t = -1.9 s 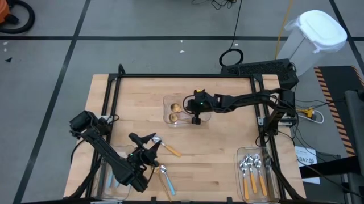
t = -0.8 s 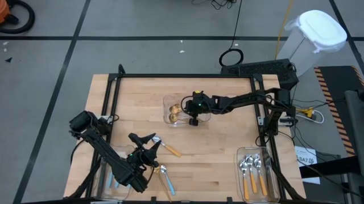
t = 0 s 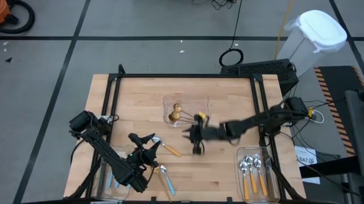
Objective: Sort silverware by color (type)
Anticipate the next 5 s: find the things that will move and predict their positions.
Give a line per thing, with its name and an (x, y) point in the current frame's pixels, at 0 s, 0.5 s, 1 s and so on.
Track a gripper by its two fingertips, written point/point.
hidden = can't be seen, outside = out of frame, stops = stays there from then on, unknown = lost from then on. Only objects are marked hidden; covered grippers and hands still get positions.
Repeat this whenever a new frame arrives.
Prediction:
orange-handled spoon: (167, 147) (167, 147) (167, 147) (167, 147) (168, 146) (168, 147) (180, 156) (192, 165) (202, 172) (206, 168) (206, 170)
robot's left gripper: (155, 133)/(160, 140) (158, 137)/(162, 144) (159, 152)/(162, 160) (157, 156)/(160, 165) (157, 156)/(160, 165) (157, 156)/(161, 164) (158, 156)/(161, 164) (159, 157)/(162, 166) (163, 163)/(166, 172) (172, 162)/(175, 173) (181, 159)/(184, 171)
robot's right gripper: (181, 134)/(181, 131) (181, 153)/(182, 149) (170, 156)/(171, 152) (165, 147)/(167, 141) (165, 147)/(167, 141) (167, 146)/(167, 145) (177, 153)/(178, 151) (196, 164)/(196, 162) (199, 172)/(200, 170) (203, 169)/(204, 167) (206, 167)/(206, 166)

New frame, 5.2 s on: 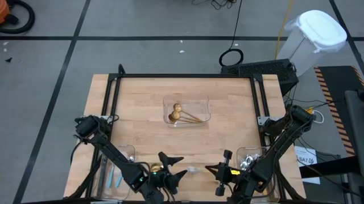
orange-handled spoon: (205, 172) (203, 180) (202, 189) (202, 188) (201, 184) (200, 179) (206, 173) (224, 166) (240, 168) (247, 171) (251, 171)
robot's left gripper: (184, 158)/(187, 170) (183, 159)/(186, 172) (181, 160)/(184, 173) (181, 160)/(184, 173) (181, 160)/(184, 173) (177, 162)/(180, 176) (173, 161)/(177, 174) stops
robot's right gripper: (205, 167)/(205, 167) (202, 178)/(202, 176) (199, 191)/(198, 184) (203, 189)/(202, 184) (201, 183)/(201, 182) (200, 180)/(199, 178) (204, 173)/(204, 172) (224, 166)/(225, 164) (241, 169)/(242, 168) (250, 174)/(251, 173) (257, 170)/(259, 169)

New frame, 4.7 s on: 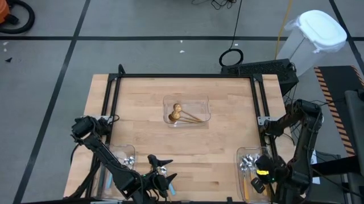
robot's left gripper: (174, 160)/(177, 173) (174, 160)/(177, 173) (174, 160)/(177, 173) (174, 160)/(177, 173) (174, 162)/(177, 175) (169, 164)/(169, 177) (170, 172)/(166, 181) (175, 174)/(170, 181) (174, 175)/(168, 181) (173, 172)/(167, 178) (173, 172)/(167, 178)
robot's right gripper: (257, 173)/(258, 172) (257, 170)/(258, 169) (256, 171)/(258, 170) (255, 172)/(258, 171) (253, 170)/(256, 169) (246, 171)/(251, 166) (228, 183)/(230, 175) (227, 186)/(228, 177) stops

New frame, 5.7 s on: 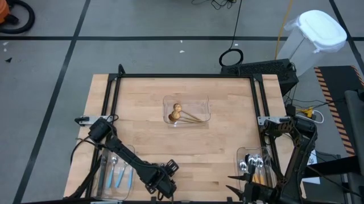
blue-handled spoon: hidden hidden hidden (152, 177) (146, 179) (135, 175) (119, 168) (119, 168) (119, 171) (122, 173) (127, 174)
robot's left gripper: (171, 173)/(165, 178) (170, 173)/(169, 173) (169, 169)/(169, 169) (153, 169)/(153, 169) (146, 177)/(145, 177) (134, 169)/(134, 169) (119, 163)/(119, 163) (118, 163)/(116, 163) (121, 165)/(118, 166) (133, 163)/(128, 167) (148, 167)/(148, 174)
robot's right gripper: (226, 185)/(228, 177) (226, 185)/(228, 177) (226, 185)/(227, 177) (226, 185)/(227, 177) (226, 185)/(227, 177) (226, 186)/(227, 177) (225, 185)/(226, 177) (224, 185)/(225, 177) (223, 185)/(225, 177) (222, 186)/(224, 177) (204, 180)/(206, 172)

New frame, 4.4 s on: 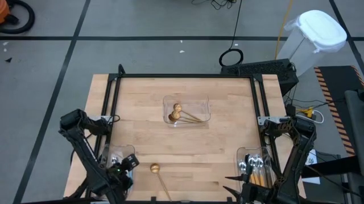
gold spoon: (161, 181) (161, 181) (161, 181) (161, 181) (161, 181) (161, 180) (166, 173) (170, 167) (172, 166) stops
robot's left gripper: (130, 162)/(125, 165) (147, 167)/(146, 174) (150, 161)/(152, 169) (153, 170)/(156, 177) (152, 176)/(155, 183) (153, 177)/(156, 184) (156, 173)/(159, 180) (162, 168)/(166, 175) (164, 160)/(167, 167) stops
robot's right gripper: (223, 186)/(225, 178) (209, 181)/(212, 173) (177, 182)/(180, 175) (161, 181)/(164, 174) (160, 177)/(163, 171) (157, 179)/(160, 173) (162, 171)/(165, 166) (168, 165)/(170, 159) (178, 170)/(179, 164) (169, 176)/(171, 170) (166, 167)/(168, 161)

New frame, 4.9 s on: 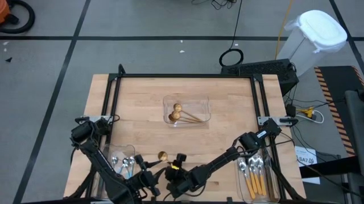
gold spoon: (173, 165) (173, 165) (171, 167) (171, 165) (173, 164) (180, 155) (184, 141) (184, 126) (183, 111) stops
robot's left gripper: (163, 160)/(166, 167) (162, 160)/(166, 167) (163, 160)/(166, 166) (163, 159)/(166, 166) (164, 157)/(167, 164) (162, 150)/(166, 156) (158, 141)/(162, 147) (151, 131)/(153, 134) (152, 133)/(152, 133) (171, 146)/(171, 146) (168, 136)/(168, 136)
robot's right gripper: (166, 168)/(168, 162) (168, 167)/(171, 161) (171, 165)/(173, 162) (175, 160)/(175, 160) (171, 160)/(172, 160) (178, 155)/(178, 154) (184, 138)/(184, 137) (188, 125)/(188, 124) (182, 110)/(182, 110) stops

